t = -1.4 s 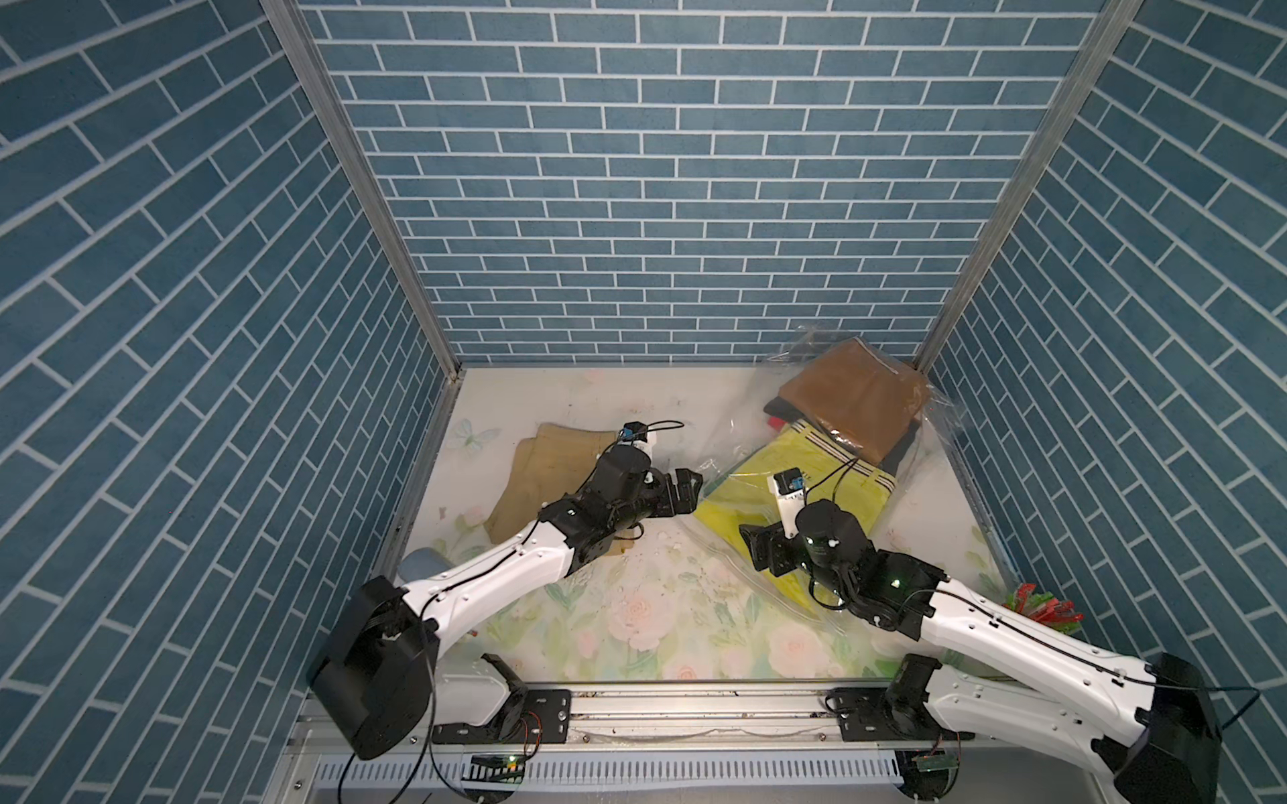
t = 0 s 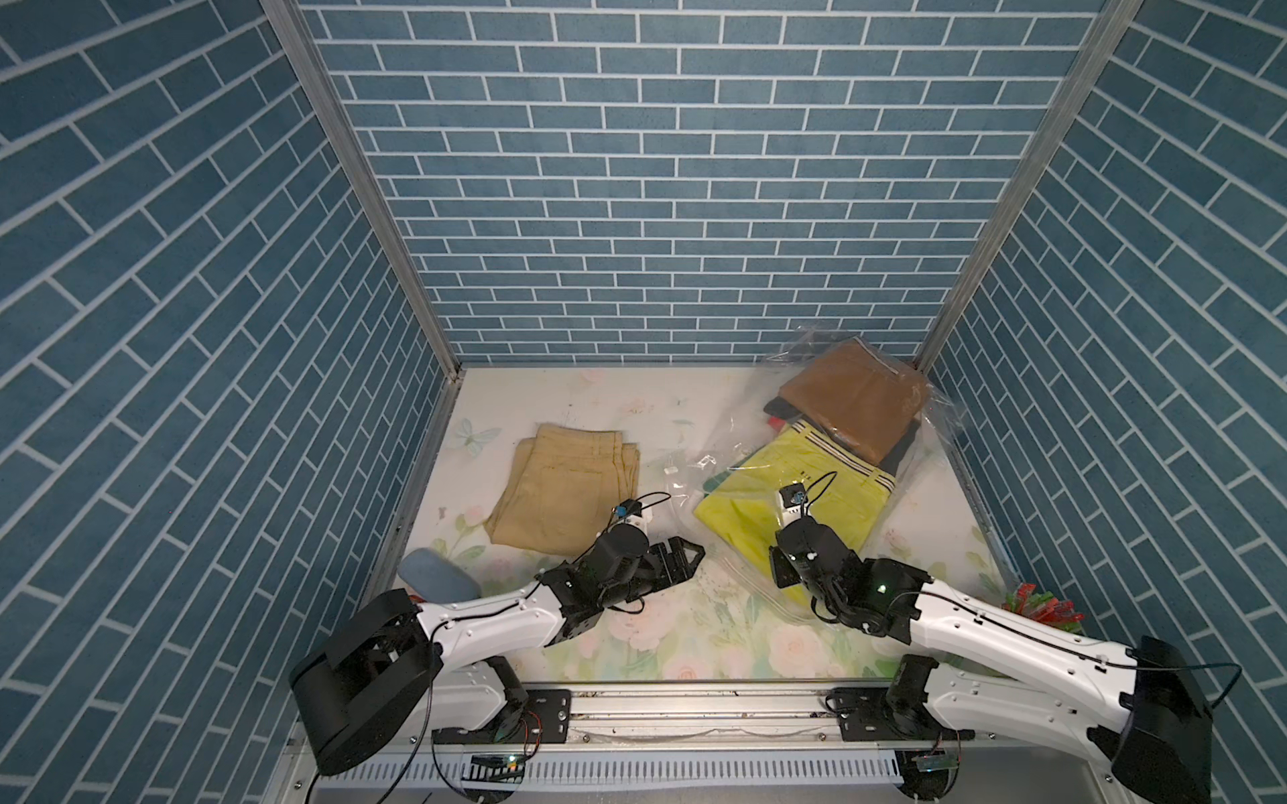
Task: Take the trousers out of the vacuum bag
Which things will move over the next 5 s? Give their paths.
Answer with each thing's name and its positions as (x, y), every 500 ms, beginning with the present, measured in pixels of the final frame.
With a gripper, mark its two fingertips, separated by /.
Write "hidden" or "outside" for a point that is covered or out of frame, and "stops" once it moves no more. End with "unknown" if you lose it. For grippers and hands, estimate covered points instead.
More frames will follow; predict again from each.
robot's left gripper: (672, 566)/(703, 553) (700, 563)/(723, 546) (727, 562)/(749, 551) (727, 562)/(750, 548) (715, 543)/(735, 528) (714, 530)/(729, 518) (713, 527)/(729, 515) (718, 517)/(734, 506) (720, 518)/(737, 507) (728, 513)/(730, 512) (715, 507)/(717, 506)

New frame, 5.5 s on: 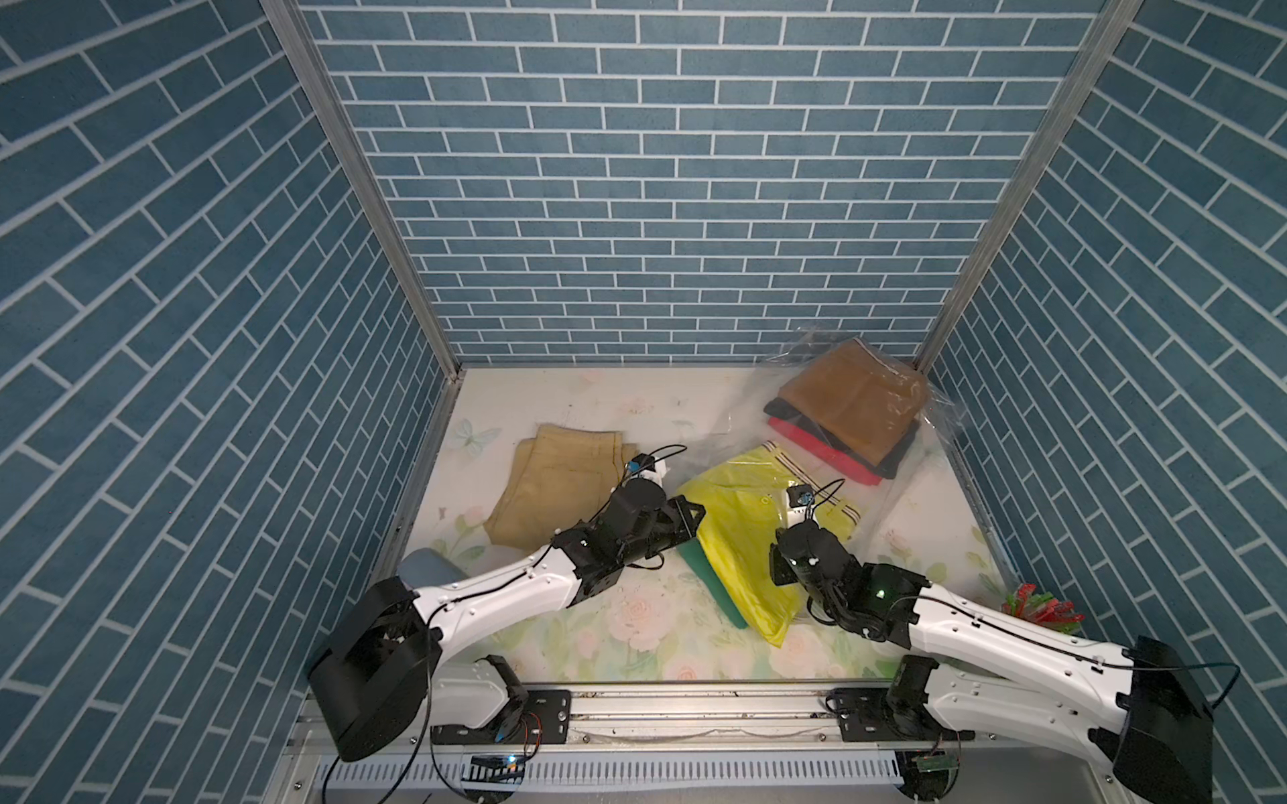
robot's left gripper: (701, 511)/(703, 510) (713, 503)/(715, 503) (745, 480)/(746, 480) (753, 466)/(754, 466) (705, 507)/(707, 507) (687, 521)/(691, 520) (665, 540)/(690, 532) (669, 546)/(694, 536) (684, 544)/(704, 534) (704, 533)/(707, 531) (720, 515)/(722, 513)

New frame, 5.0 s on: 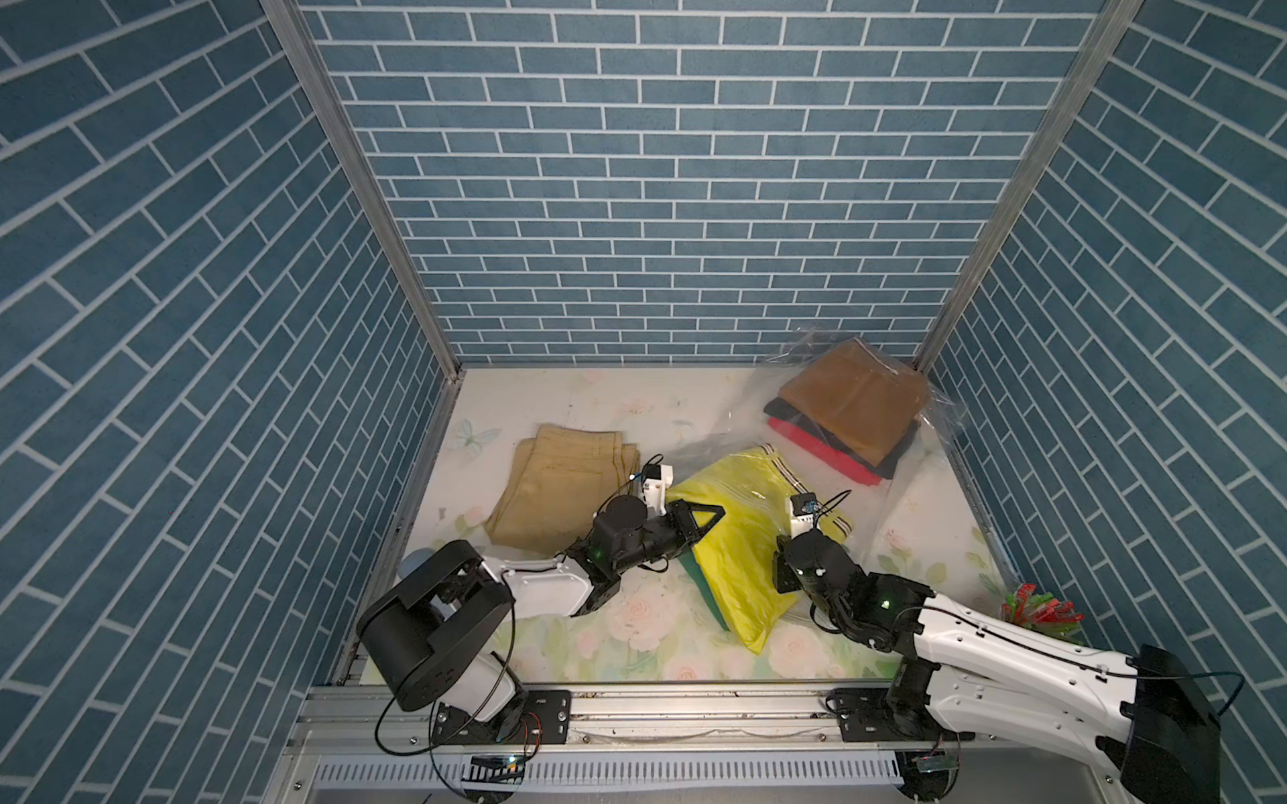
yellow folded trousers: (754, 539) (734, 539) (712, 549) (706, 547) (698, 543) (686, 533) (667, 518) (622, 488) (584, 451) (583, 427) (577, 414)
robot's left gripper: (721, 514)/(723, 512) (726, 503)/(727, 501) (692, 507)/(695, 506) (685, 503)/(689, 501) (683, 503)/(687, 500) (677, 501)/(680, 499) (658, 484)/(661, 481) (617, 452)/(621, 450) (578, 427)/(582, 424) (577, 387)/(582, 384) (567, 356)/(570, 353)
robot's right gripper: (779, 540)/(780, 539) (778, 537)/(779, 537) (771, 540)/(776, 539) (721, 540)/(747, 520) (685, 598)/(722, 566) (706, 584)/(709, 582) (694, 569)/(698, 565) (668, 541)/(672, 536) (649, 495)/(652, 490) (650, 436)/(654, 432) (635, 396)/(639, 392)

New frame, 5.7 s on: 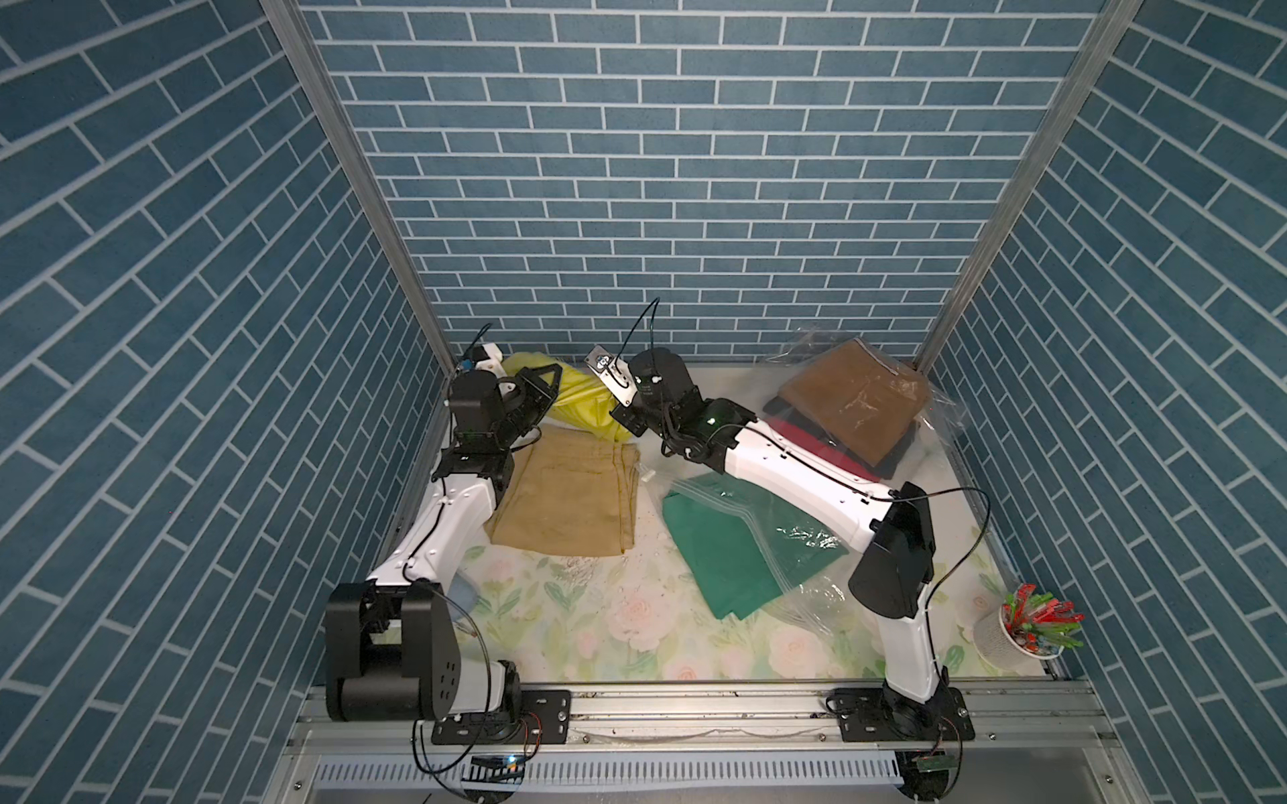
yellow folded trousers: (569, 396) (566, 424) (567, 451) (571, 466) (576, 478) (575, 487) stops
robot's left gripper: (556, 370)/(558, 366) (559, 421)/(561, 418) (545, 461)/(547, 458) (541, 502)/(549, 491) (518, 521)/(542, 489) (507, 479)/(531, 453) (516, 475)/(536, 454) (534, 482)/(552, 461) (544, 441)/(560, 422) (550, 446)/(565, 426) (549, 440)/(568, 414)
robot's right gripper: (619, 381)/(622, 377) (621, 428)/(623, 424) (610, 476)/(612, 472) (611, 503)/(615, 498) (624, 543)/(641, 517) (639, 534)/(660, 511) (601, 517)/(620, 504) (606, 511)/(624, 501) (596, 421)/(614, 414) (606, 445)/(621, 439) (613, 447)/(631, 438)

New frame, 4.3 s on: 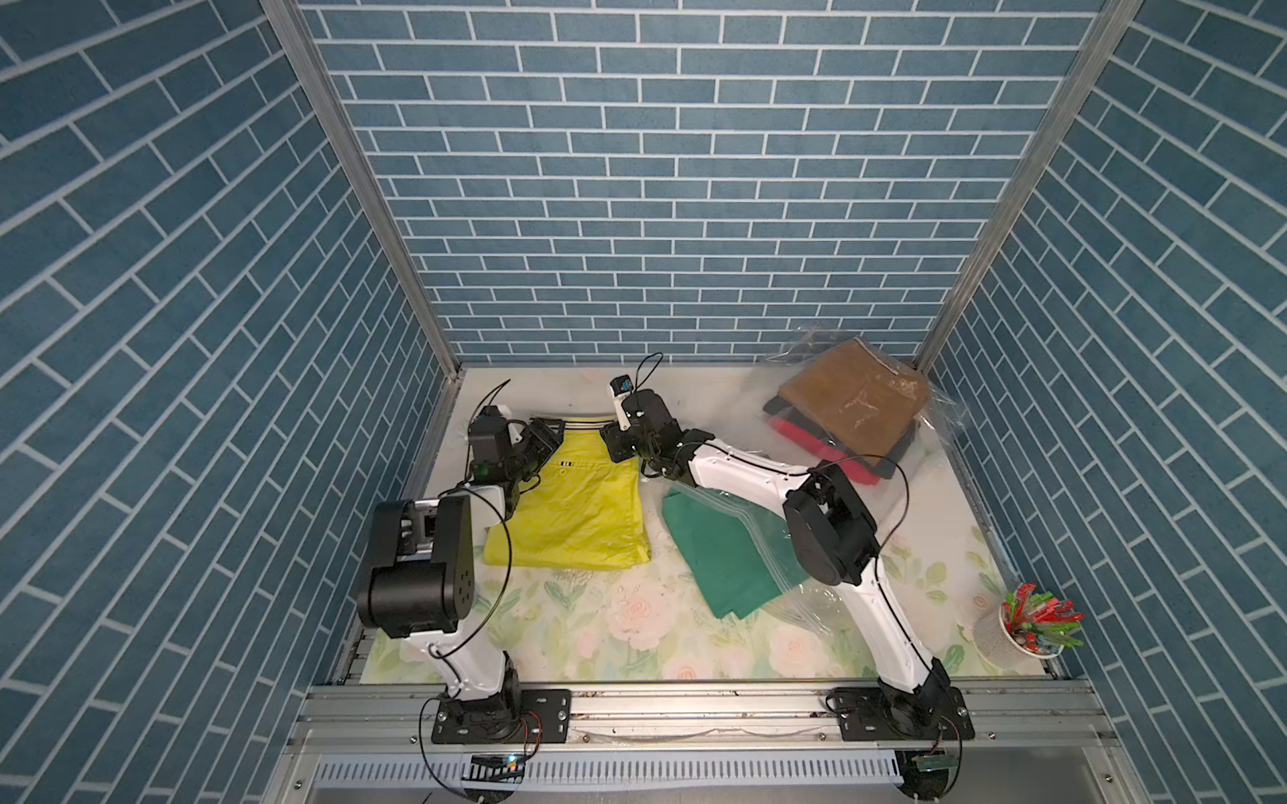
robot's left gripper: (548, 442)/(563, 423) (551, 443)/(566, 422) (556, 426)/(582, 401) (600, 454)/(640, 446) (623, 502)/(663, 500) (652, 535)/(691, 537) (677, 544)/(711, 545) (663, 533)/(702, 527) (666, 522)/(698, 515) (667, 517)/(701, 509) (688, 517)/(692, 516)
robot's right gripper: (599, 431)/(615, 425) (605, 443)/(621, 436) (628, 434)/(652, 421) (701, 505)/(735, 483) (734, 537)/(762, 523) (751, 497)/(752, 497) (761, 486)/(762, 486) stops

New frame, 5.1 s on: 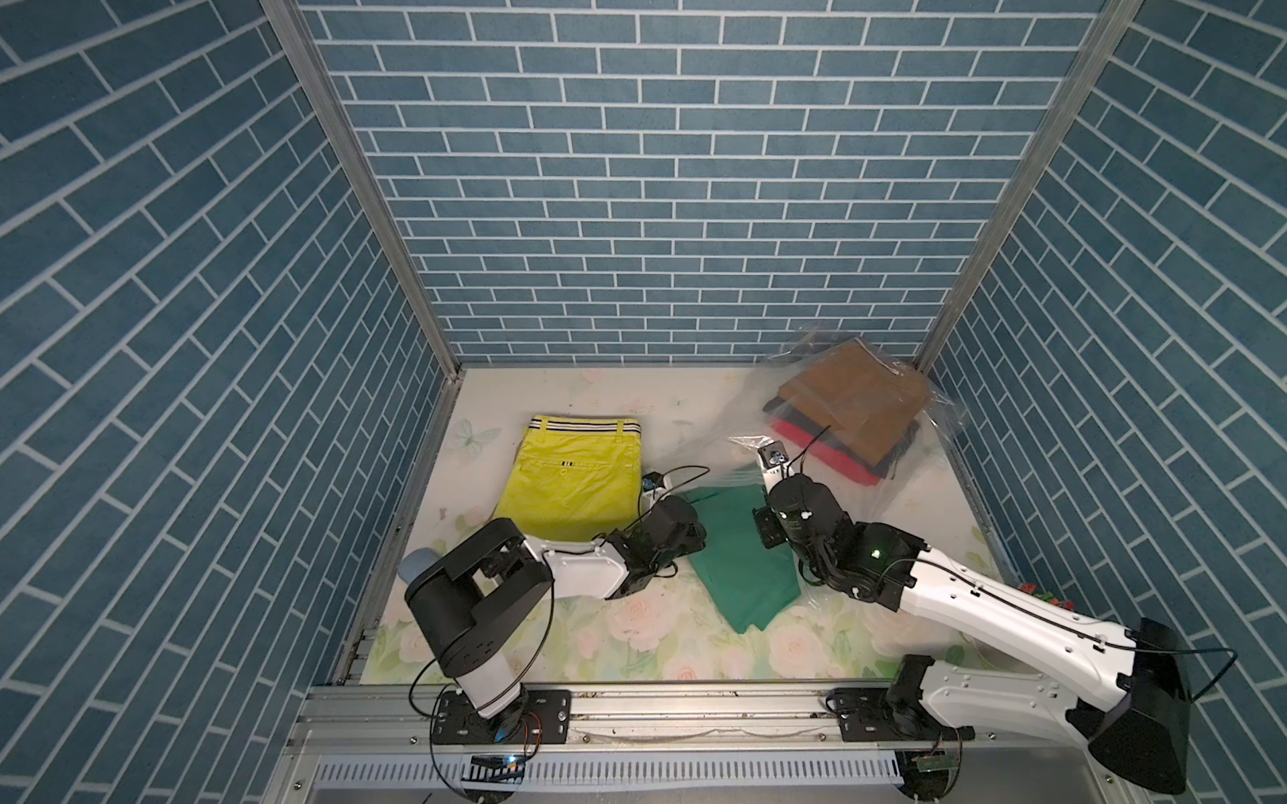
green folded trousers: (750, 549) (752, 557) (752, 557) (751, 558) (743, 564) (731, 567) (726, 561) (732, 555) (732, 549) stops
robot's left gripper: (693, 524)/(697, 523) (683, 555)/(716, 544) (679, 536)/(706, 526) (697, 527)/(700, 526) (697, 527)/(701, 526) (683, 528)/(687, 527) (691, 516)/(695, 514) stops
robot's right gripper: (765, 488)/(766, 488) (764, 488)/(765, 487) (764, 489)/(765, 489) (763, 494)/(764, 494) (761, 498)/(763, 497) (743, 512)/(763, 502) (724, 561)/(751, 539) (685, 640)/(728, 607) (674, 637)/(725, 618) (683, 622)/(729, 610) (713, 610)/(720, 607)

